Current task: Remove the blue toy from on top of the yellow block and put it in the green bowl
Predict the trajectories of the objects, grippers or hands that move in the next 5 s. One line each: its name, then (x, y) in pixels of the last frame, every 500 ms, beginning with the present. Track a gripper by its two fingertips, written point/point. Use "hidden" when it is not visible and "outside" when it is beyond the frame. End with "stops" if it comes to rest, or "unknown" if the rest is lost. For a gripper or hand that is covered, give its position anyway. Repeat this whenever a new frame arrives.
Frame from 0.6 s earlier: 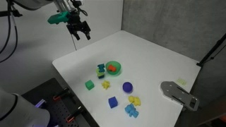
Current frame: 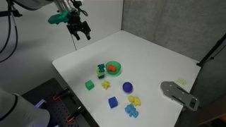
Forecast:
dark blue toy: (101, 68) (101, 68) (101, 68) (101, 68) (101, 68) (102, 67) (104, 65) (108, 67) (112, 68) (114, 69) (114, 69)
gripper: (89, 40)/(80, 40) (96, 41)/(87, 40) (100, 53)/(91, 51) (102, 61)/(94, 58) (104, 65)/(97, 63) (103, 68)/(98, 66) (105, 65)/(101, 63) (114, 61)/(111, 60) (117, 59)/(109, 57) (114, 58)/(107, 55) (112, 52)/(105, 49)

